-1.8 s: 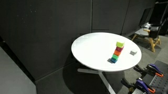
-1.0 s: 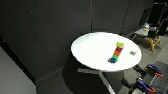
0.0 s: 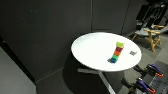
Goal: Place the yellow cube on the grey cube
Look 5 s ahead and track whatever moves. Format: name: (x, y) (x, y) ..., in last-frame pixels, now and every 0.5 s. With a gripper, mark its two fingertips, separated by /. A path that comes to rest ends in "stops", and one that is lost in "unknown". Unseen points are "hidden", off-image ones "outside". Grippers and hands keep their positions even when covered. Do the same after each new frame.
gripper: (148, 27)/(138, 30) (143, 28)/(136, 30) (139, 29)/(132, 31) (132, 31)/(125, 34) (130, 34)/(124, 37) (130, 34)/(123, 37) (129, 35)/(123, 38) (128, 35)/(123, 39) (126, 36)/(121, 40) (125, 36)/(120, 40) (125, 38)/(120, 42)

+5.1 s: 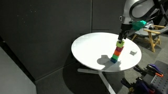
yellow-green cube: (120, 44) (120, 44) (120, 44) (121, 43) (124, 39) (129, 35) (132, 32) (135, 32) (133, 33) (133, 35) (133, 35)
gripper: (125, 39)/(120, 43) (124, 40)/(119, 44) (123, 42)/(120, 44) (123, 41)/(120, 43) (127, 38)/(123, 39) (132, 34)/(127, 35) (135, 32)/(130, 33) (138, 32)/(132, 32) (137, 33)/(132, 34) (135, 35)/(130, 35) (135, 35)/(131, 36)

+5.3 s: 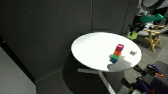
yellow-green cube: (133, 35) (134, 34) (135, 33) (133, 35) (132, 38) (131, 40) (131, 40) (131, 40) (132, 40) (135, 40) (135, 42)
gripper: (135, 35)/(131, 35) (137, 33)/(132, 34) (138, 32)/(134, 33) (135, 34)/(132, 35) (133, 37)/(130, 38) (133, 40)/(129, 41) (132, 40)/(129, 41) (132, 40)/(129, 41) (134, 40)/(131, 41) (137, 40)/(134, 41) (137, 41)/(134, 42)

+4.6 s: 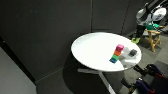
yellow-green cube: (135, 40) (135, 42) (134, 45) (136, 46) (136, 46) (136, 47) stops
gripper: (137, 40)/(135, 41) (136, 42)/(134, 43) (136, 45)/(133, 46) (138, 45)/(135, 46) (138, 46)/(136, 47) (138, 47)/(135, 48) stops

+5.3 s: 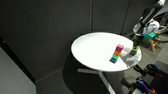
gripper: (137, 47)/(135, 49) (138, 47)/(135, 49) (139, 46)/(134, 48) (138, 43)/(133, 46) (138, 42)/(133, 44) (136, 39)/(131, 41) (131, 38)/(126, 40) (127, 39)/(122, 41) (128, 38)/(122, 40) (132, 36)/(126, 38) (134, 33)/(129, 35)

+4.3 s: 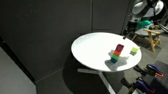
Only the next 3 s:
gripper: (130, 37)/(124, 39) (134, 34)/(128, 36) (134, 32)/(129, 34) (132, 32)/(127, 34) (130, 33)/(122, 35) (130, 34)/(122, 35) (132, 31)/(124, 32)

